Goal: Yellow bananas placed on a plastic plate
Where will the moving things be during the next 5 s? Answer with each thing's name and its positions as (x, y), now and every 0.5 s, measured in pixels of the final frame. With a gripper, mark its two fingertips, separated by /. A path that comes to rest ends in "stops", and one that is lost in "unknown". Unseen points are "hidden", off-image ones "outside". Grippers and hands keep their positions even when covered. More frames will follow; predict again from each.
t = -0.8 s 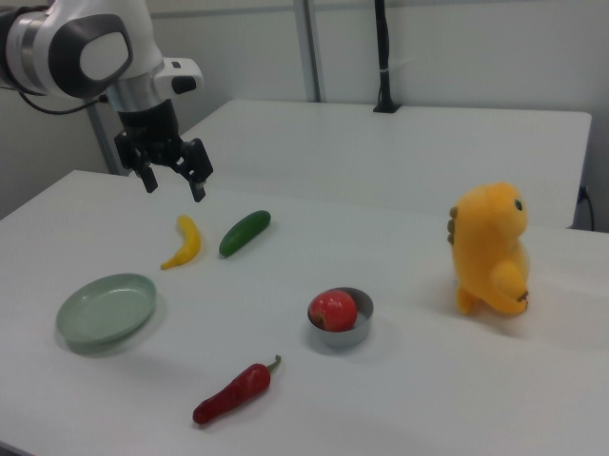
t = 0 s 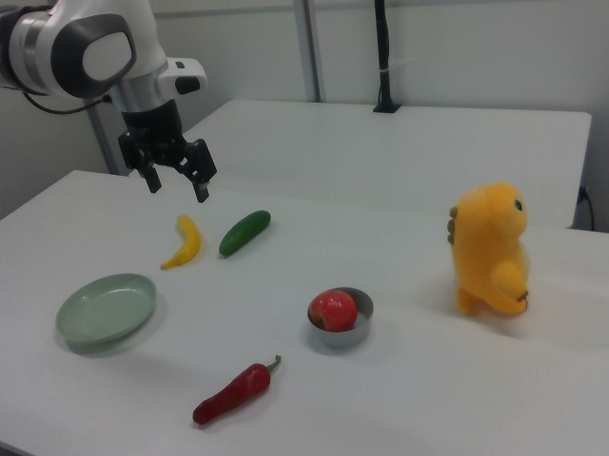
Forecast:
yellow banana: (187, 244) (187, 244) (187, 244) (187, 244) (187, 244) (187, 244) (185, 245) (184, 245) (183, 223) (160, 219) (127, 227)
gripper: (204, 200)/(161, 192) (202, 208)/(158, 200) (202, 229)/(159, 222) (211, 229)/(170, 224) (214, 228)/(176, 224) (207, 228)/(172, 224) (208, 242)/(175, 239) (195, 253)/(180, 251) (197, 239)/(185, 237) (188, 199)/(176, 198) (151, 212)/(138, 209)

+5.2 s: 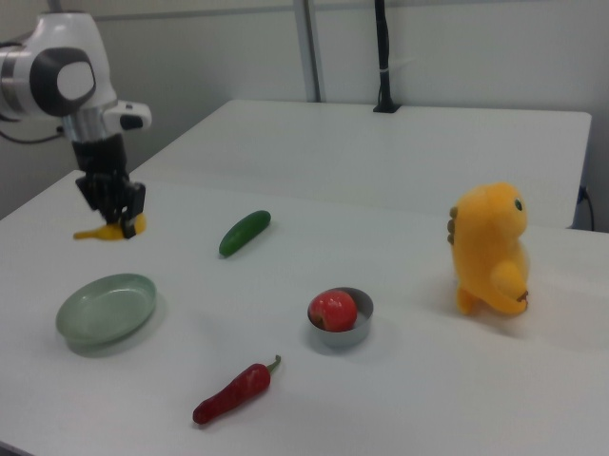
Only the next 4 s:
yellow banana: (113, 230) (104, 277) (105, 301) (108, 314) (109, 313) stops
gripper: (133, 235)/(121, 232) (115, 294)/(105, 290) (94, 305)/(87, 299) (104, 308)/(92, 294) (104, 296)/(89, 277) (111, 245)/(98, 227) (135, 210)/(116, 192) (164, 207)/(128, 190) (197, 191)/(152, 180)

